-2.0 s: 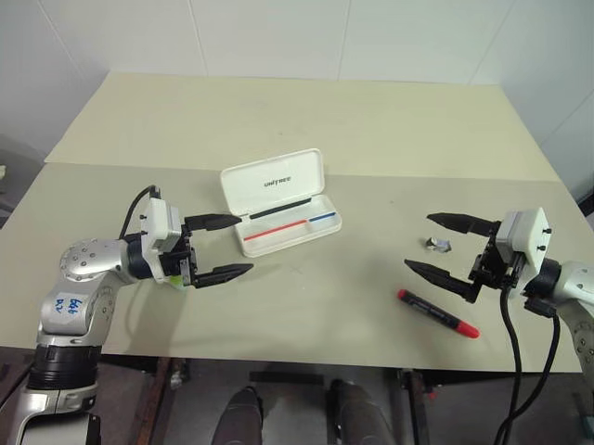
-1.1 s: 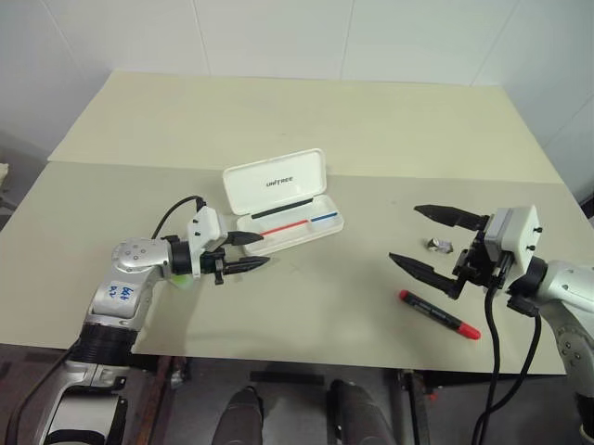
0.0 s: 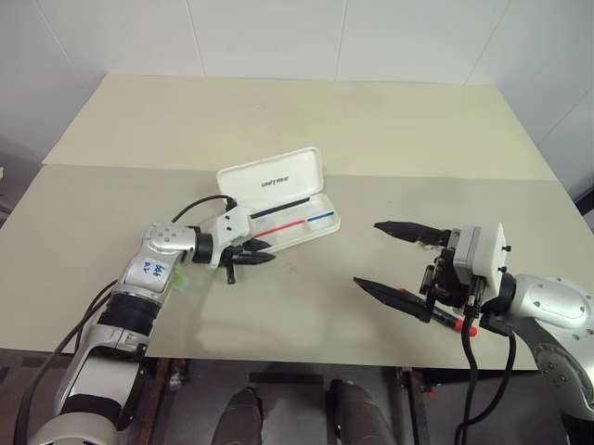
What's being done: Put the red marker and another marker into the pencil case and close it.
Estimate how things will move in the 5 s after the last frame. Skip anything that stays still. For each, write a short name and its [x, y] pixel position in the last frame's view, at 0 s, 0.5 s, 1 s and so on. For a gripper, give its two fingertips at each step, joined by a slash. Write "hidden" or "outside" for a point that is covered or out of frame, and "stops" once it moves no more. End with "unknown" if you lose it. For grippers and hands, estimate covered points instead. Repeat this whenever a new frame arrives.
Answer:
white pencil case: [278, 201] [299, 215] [312, 245] [324, 244] [324, 244] [321, 244] [315, 243] stops
red and black marker: [438, 313] [438, 313] [438, 313] [445, 317] [445, 317] [443, 315] [438, 311] [438, 300] [430, 281] [349, 242] [323, 248]
left gripper: [272, 246]/[277, 257] [281, 257]/[284, 265] [283, 285]/[285, 294] [298, 285]/[300, 293] [295, 266]/[294, 296] [273, 244]/[273, 293] [253, 243]/[249, 297] [257, 239]/[251, 294] [243, 241]/[239, 294] [234, 241]/[232, 291] [240, 241]/[242, 292]
right gripper: [373, 224]/[353, 278] [373, 222]/[354, 276] [375, 224]/[356, 277] [373, 225]/[355, 278] [374, 223]/[355, 275] [400, 244]/[380, 289] [456, 289]/[436, 321] [444, 294]/[433, 309] [431, 277]/[424, 288] [353, 236]/[351, 250] [325, 243]/[325, 255]

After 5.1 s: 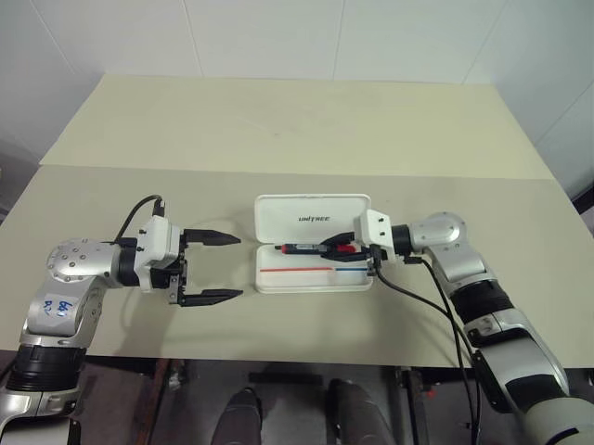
green highlighter: hidden hidden hidden [163, 269] [163, 267] [163, 267] [163, 261] [191, 219] [257, 221] [296, 254] [300, 268]
left gripper: [241, 241]/[244, 292] [242, 240]/[247, 290] [225, 238]/[239, 281] [149, 235]/[196, 245] [137, 263]/[184, 264] [151, 273]/[185, 269] [154, 276]/[175, 269] [178, 235]/[197, 237] [236, 228]/[248, 243] [274, 251]/[278, 270] [282, 261]/[282, 278]
right gripper: [319, 244]/[319, 256] [309, 227]/[310, 266] [309, 210]/[311, 262] [358, 207]/[355, 260] [354, 203]/[354, 256] [349, 197]/[350, 252] [347, 194]/[347, 249] [354, 196]/[352, 250] [384, 196]/[375, 248] [409, 199]/[392, 252] [416, 201]/[395, 253]

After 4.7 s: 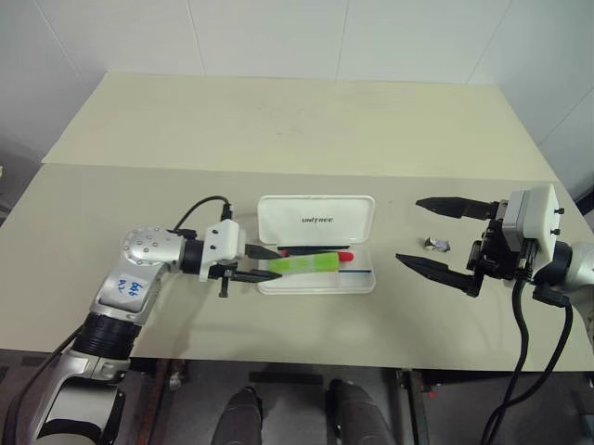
green highlighter: [301, 264] [299, 271] [300, 275] [302, 278] stops
small grey and white eraser: [437, 245] [437, 245] [437, 245] [437, 245] [437, 245] [437, 245] [437, 245] [435, 248] [414, 235] [372, 257] [352, 277]
left gripper: [282, 257]/[283, 275] [282, 263]/[282, 281] [284, 267]/[284, 283] [290, 261]/[289, 285] [294, 248]/[292, 286] [297, 207]/[296, 260] [290, 182]/[289, 239] [283, 183]/[281, 241] [269, 199]/[270, 252] [257, 212]/[259, 262] [256, 215]/[258, 265]
right gripper: [415, 202]/[395, 255] [417, 200]/[394, 251] [417, 197]/[393, 248] [417, 194]/[391, 247] [420, 195]/[394, 242] [432, 201]/[415, 241] [434, 222]/[425, 257] [430, 240]/[425, 259] [410, 230]/[407, 241] [368, 251]/[366, 264] [348, 271]/[347, 284]

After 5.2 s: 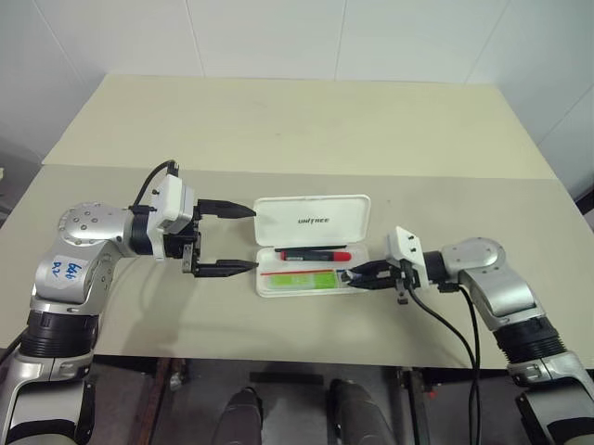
white pencil case: [315, 246] [315, 246] [315, 246] [315, 246] [315, 246] [315, 248] [316, 255] [318, 269] stops
left gripper: [257, 214]/[259, 264] [251, 218]/[253, 258] [242, 223]/[245, 251] [238, 232]/[239, 240] [234, 193]/[236, 198] [249, 193]/[250, 197] [272, 204]/[273, 209] [279, 254]/[279, 259] [296, 273]/[295, 277] [303, 265]/[303, 270] [290, 227]/[292, 237]
right gripper: [348, 271]/[347, 284] [370, 251]/[364, 274] [397, 229]/[385, 264] [420, 210]/[404, 255] [420, 209]/[402, 252] [418, 209]/[399, 252] [415, 210]/[395, 253] [411, 210]/[391, 252] [409, 210]/[387, 251] stops

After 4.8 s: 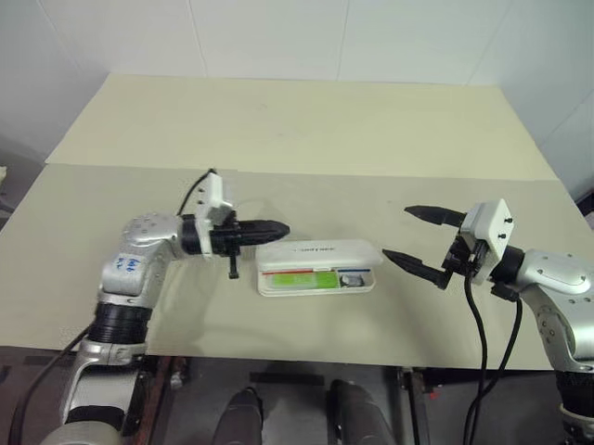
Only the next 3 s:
left gripper: [290, 227]/[290, 232] [292, 227]/[296, 245] [303, 254]/[303, 259] [307, 262]/[307, 267] [287, 233]/[287, 238] [252, 206]/[256, 228] [237, 197]/[247, 238]
right gripper: [404, 209]/[381, 250] [410, 207]/[389, 249] [414, 214]/[393, 256] [416, 213]/[392, 254] [416, 210]/[392, 251] [424, 206]/[403, 250] [432, 202]/[412, 248]

